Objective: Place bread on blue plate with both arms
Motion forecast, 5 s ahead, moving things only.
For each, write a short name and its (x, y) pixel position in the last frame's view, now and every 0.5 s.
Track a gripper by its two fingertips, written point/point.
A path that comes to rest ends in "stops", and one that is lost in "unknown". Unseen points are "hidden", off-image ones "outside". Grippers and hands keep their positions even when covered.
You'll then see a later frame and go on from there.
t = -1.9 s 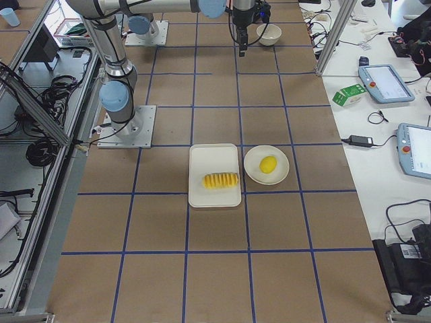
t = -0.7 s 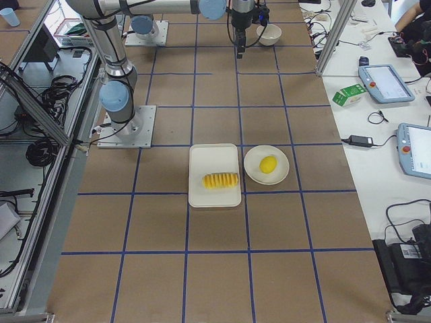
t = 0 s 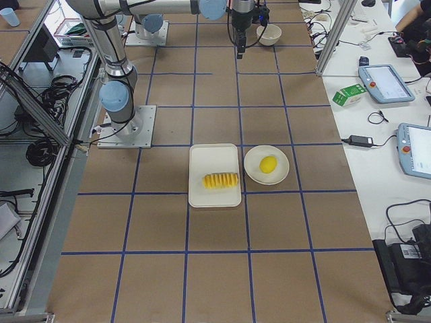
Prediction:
robot's right gripper: (238, 45)/(239, 58) (238, 45)/(239, 58) (238, 46)/(239, 59) (237, 49)/(239, 62) (234, 78)/(236, 93) (231, 123)/(235, 140) (224, 156)/(228, 174) (221, 168)/(223, 186) (223, 175)/(224, 193) (225, 173)/(226, 192) (228, 171)/(228, 190)

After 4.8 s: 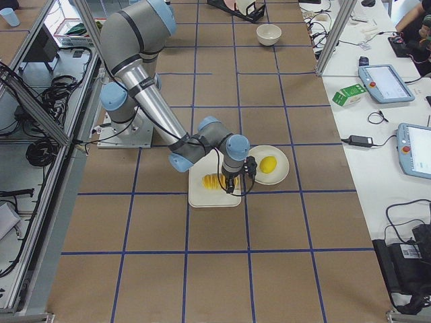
ridged yellow bread: (220, 181) (220, 180) (220, 180) (222, 179) (225, 178) (232, 161) (239, 136) (242, 121) (242, 103) (242, 86) (242, 71)
blue plate: hidden hidden hidden hidden (255, 30) (251, 44) (245, 63) (240, 68) stops
robot's left gripper: outside outside outside outside (245, 0)/(245, 0) (246, 31)/(246, 31) (240, 50)/(240, 50) (236, 57)/(236, 57) (234, 53)/(237, 56) (242, 30)/(249, 36) outside/(248, 7)
robot's right gripper: (227, 172)/(228, 190) (227, 171)/(228, 189) (225, 173)/(226, 187) (227, 178)/(227, 185) (231, 177)/(231, 183) (237, 166)/(237, 172) (245, 137)/(246, 142) (250, 116)/(250, 121) (250, 96)/(250, 100) (250, 76)/(249, 80) (248, 70)/(247, 75)

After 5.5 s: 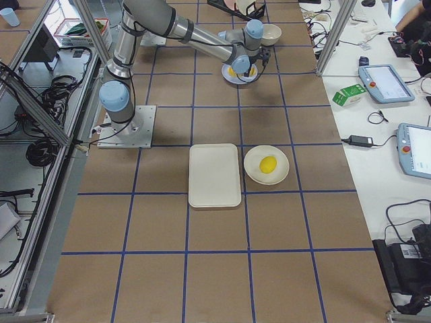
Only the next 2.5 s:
robot's right gripper: (248, 71)/(247, 75) (246, 70)/(244, 76) (248, 64)/(246, 77) (255, 59)/(253, 73) (253, 52)/(254, 65) (246, 41)/(248, 54)

